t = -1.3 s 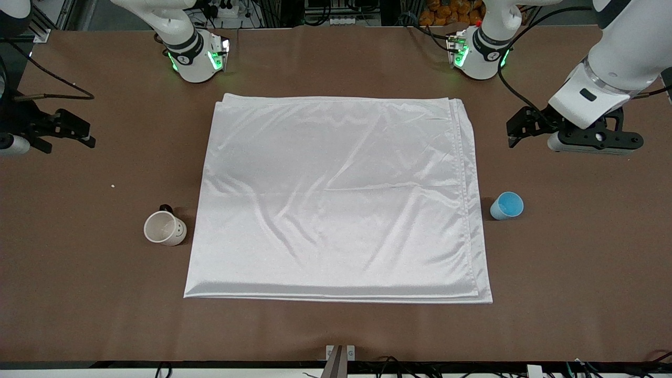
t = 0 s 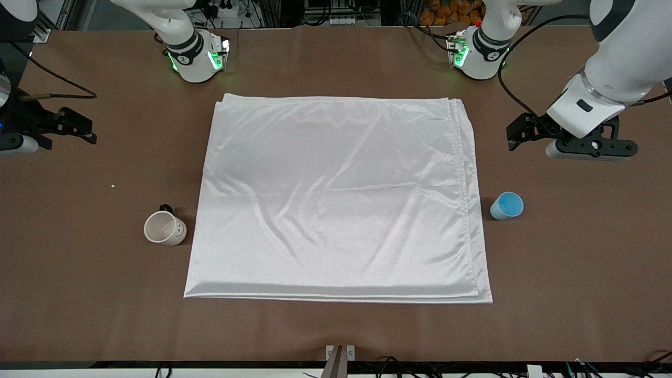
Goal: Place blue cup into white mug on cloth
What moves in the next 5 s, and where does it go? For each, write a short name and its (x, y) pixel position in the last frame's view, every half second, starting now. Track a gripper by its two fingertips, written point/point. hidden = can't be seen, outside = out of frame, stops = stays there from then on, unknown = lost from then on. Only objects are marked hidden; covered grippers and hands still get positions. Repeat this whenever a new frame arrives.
white mug: (165, 228) (165, 228) (165, 228) (165, 228) (165, 228) (165, 228) (164, 229) (181, 227) (226, 221) (270, 214) (311, 209)
blue cup: (507, 206) (507, 206) (507, 206) (507, 206) (507, 206) (507, 206) (507, 206) (509, 208) (516, 212) (523, 216) (542, 213)
robot's left gripper: (511, 148)/(552, 151) (503, 171)/(539, 172) (499, 189)/(531, 190) (495, 198)/(526, 198) (488, 200)/(516, 200) (485, 199)/(513, 200) (483, 202)/(506, 203) (492, 204)/(495, 204) (495, 207)/(496, 207) (513, 214)/(514, 214) (533, 211)/(535, 211)
robot's right gripper: (53, 145)/(94, 140) (67, 158)/(104, 154) (112, 183)/(144, 179) (137, 193)/(166, 189) (146, 201)/(173, 197) (156, 206)/(172, 204) (162, 208)/(167, 207) (162, 208)/(168, 206) (194, 206)/(200, 205) (267, 188)/(273, 188) (312, 184)/(318, 184)

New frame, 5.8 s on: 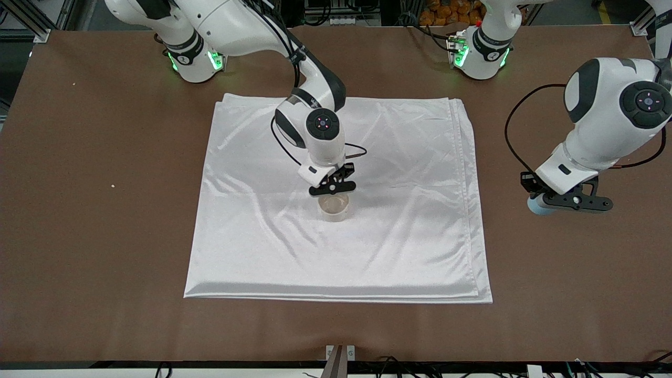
blue cup: (543, 203) (529, 205) (482, 204) (435, 198) (382, 193) (356, 191) (348, 193) (337, 194) (335, 196) (333, 201) (332, 202)
robot's left gripper: (532, 196)/(534, 196) (518, 198)/(519, 198) (467, 206)/(469, 206) (412, 201)/(413, 201) (367, 194)/(368, 194) (342, 192)/(344, 192) (334, 194)/(335, 194) (324, 194)/(325, 194) (321, 196)/(323, 196) stops
robot's right gripper: (328, 182)/(336, 181) (316, 181)/(344, 178) (281, 159)/(315, 158) (226, 146)/(265, 145) (144, 148)/(186, 144) (102, 152)/(143, 148) (77, 155)/(119, 153) (67, 155)/(109, 154) (61, 154)/(104, 154) (58, 156)/(100, 157) (46, 161)/(90, 161)

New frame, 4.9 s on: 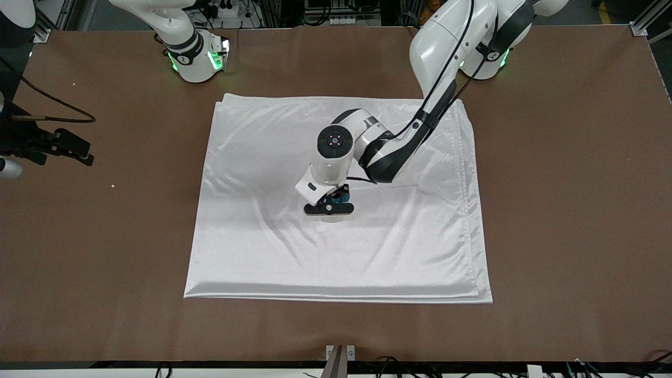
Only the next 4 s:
robot's left gripper: (321, 198)/(324, 198) (311, 200)/(330, 200) (327, 197)/(360, 194) (386, 177)/(422, 173) (443, 145)/(481, 145) (506, 139)/(548, 140) (540, 138)/(585, 138) (543, 136)/(588, 137) (546, 135)/(592, 136)

